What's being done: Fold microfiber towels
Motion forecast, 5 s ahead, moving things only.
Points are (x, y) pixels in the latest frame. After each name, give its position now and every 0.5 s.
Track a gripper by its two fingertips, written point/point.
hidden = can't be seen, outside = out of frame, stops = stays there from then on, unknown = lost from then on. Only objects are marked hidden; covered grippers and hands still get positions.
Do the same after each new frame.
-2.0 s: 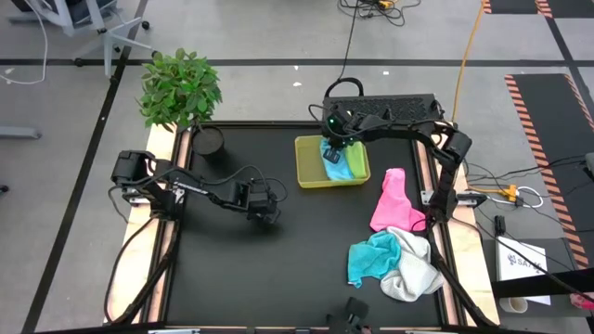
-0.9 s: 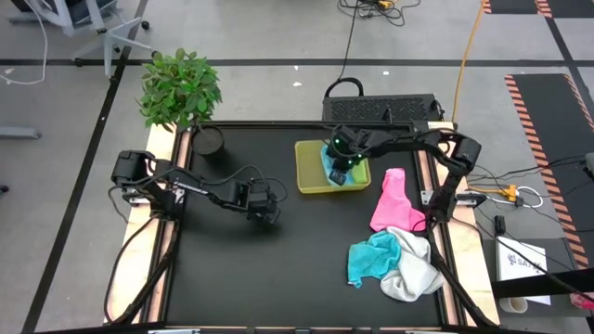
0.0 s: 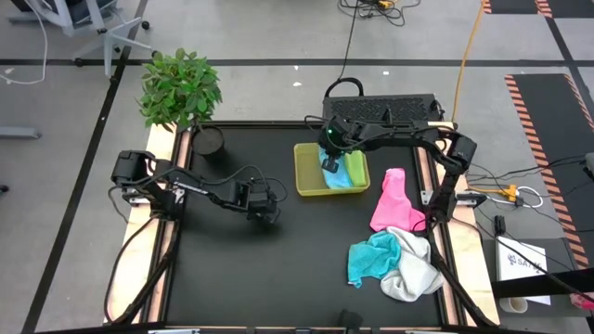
teal towel: (373, 257) (373, 257) (373, 257) (373, 257) (373, 257) (373, 257) (373, 257) (371, 258) (369, 259) (366, 261) (354, 259)
left gripper: (277, 219)/(279, 212) (279, 218)/(282, 210) (287, 214)/(290, 204) (296, 209)/(299, 199) (298, 199)/(301, 190) (294, 201)/(298, 187) (287, 225)/(290, 212) (283, 236)/(287, 225) stops
right gripper: (324, 156)/(331, 160) (323, 151)/(331, 156) (328, 147)/(336, 154) (332, 147)/(338, 152) (340, 151)/(346, 157) (355, 169)/(361, 176) (368, 211)/(375, 216) (374, 236)/(381, 240) (374, 246)/(381, 251) (375, 257)/(381, 263) (373, 247)/(379, 253)

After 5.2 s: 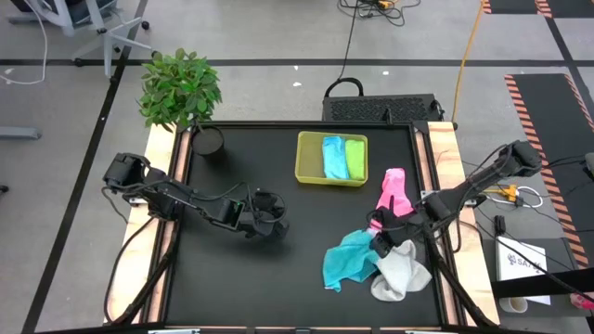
teal towel: (350, 259) (348, 258) (348, 258) (348, 258) (347, 257) (342, 247) (329, 214) (327, 206) stops
left gripper: (283, 236)/(287, 225) (283, 236)/(287, 225) (283, 236)/(287, 225) (283, 236)/(287, 225) (283, 236)/(287, 225) (283, 236)/(287, 225) (286, 231)/(290, 213) (296, 226)/(296, 212) (305, 226)/(301, 216) (314, 226)/(309, 214) (317, 221)/(313, 211)
right gripper: (372, 243)/(378, 249) (369, 235)/(375, 241) (366, 231)/(373, 239) (362, 232)/(370, 240) (358, 232)/(364, 238) (346, 219)/(349, 223) (338, 198)/(339, 202) (337, 190)/(338, 193) stops

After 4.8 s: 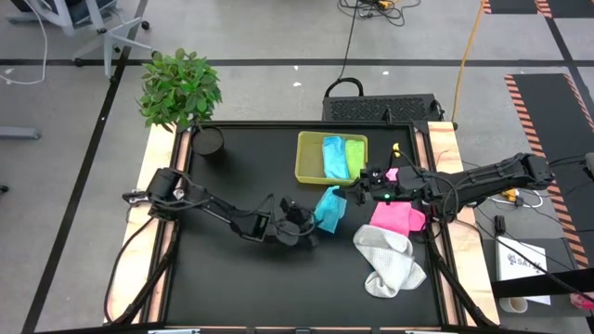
teal towel: (329, 209) (326, 208) (315, 209) (306, 189) (300, 186) (299, 207) (301, 229) (298, 238) (297, 238) (303, 239) (309, 239)
left gripper: (319, 225)/(315, 212) (313, 215)/(310, 210) (293, 197)/(291, 193) (273, 176)/(270, 173) (262, 174)/(260, 170) (266, 198)/(265, 194) (273, 237)/(271, 232) (268, 261)/(265, 253) (286, 220)/(283, 209) (288, 220)/(286, 211) (291, 220)/(289, 212)
right gripper: (333, 190)/(334, 194) (333, 191)/(334, 195) (334, 202)/(336, 206) (334, 185)/(335, 189) (334, 185)/(336, 188) (335, 209)/(337, 213) (329, 244)/(332, 248) (329, 245)/(331, 249) (329, 245)/(331, 249) (338, 252)/(342, 255) (348, 259)/(352, 262)

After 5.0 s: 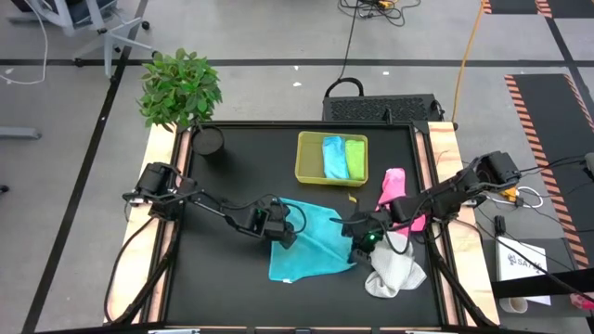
teal towel: (309, 239) (309, 239) (309, 239) (309, 238) (311, 236) (307, 233) (305, 233) stops
white towel: (390, 261) (390, 261) (390, 261) (390, 261) (390, 261) (390, 261) (391, 261) (399, 261) (405, 260) stops
right gripper: (348, 259)/(352, 262) (345, 251)/(350, 254) (342, 239)/(348, 243) (340, 227)/(347, 233) (338, 215)/(346, 220) (340, 216)/(347, 222) (352, 239)/(359, 245) (369, 248)/(376, 253) (372, 251)/(378, 256) (353, 251)/(359, 257) (348, 254)/(353, 259)

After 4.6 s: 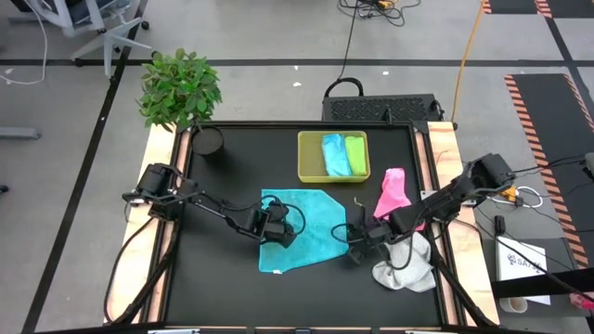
right gripper: (349, 251)/(355, 257) (347, 255)/(353, 260) (346, 258)/(351, 263) (344, 262)/(350, 265) (340, 259)/(346, 263) (335, 253)/(341, 258) (329, 235)/(334, 241) (332, 236)/(338, 242) (334, 246)/(339, 252) (328, 239)/(333, 245) (323, 227)/(328, 232)

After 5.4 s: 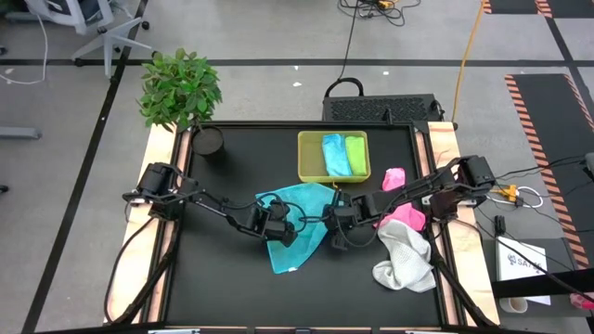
teal towel: (297, 224) (297, 224) (297, 224) (297, 224) (297, 224) (297, 224) (299, 225) (300, 226) (307, 230) stops
right gripper: (326, 224)/(331, 229) (329, 212)/(334, 219) (327, 203)/(332, 212) (324, 203)/(330, 213) (321, 202)/(328, 212) (322, 201)/(328, 211) (325, 203)/(332, 213) (329, 204)/(335, 214) (334, 212)/(341, 220) (335, 209)/(342, 217) (341, 202)/(347, 211)

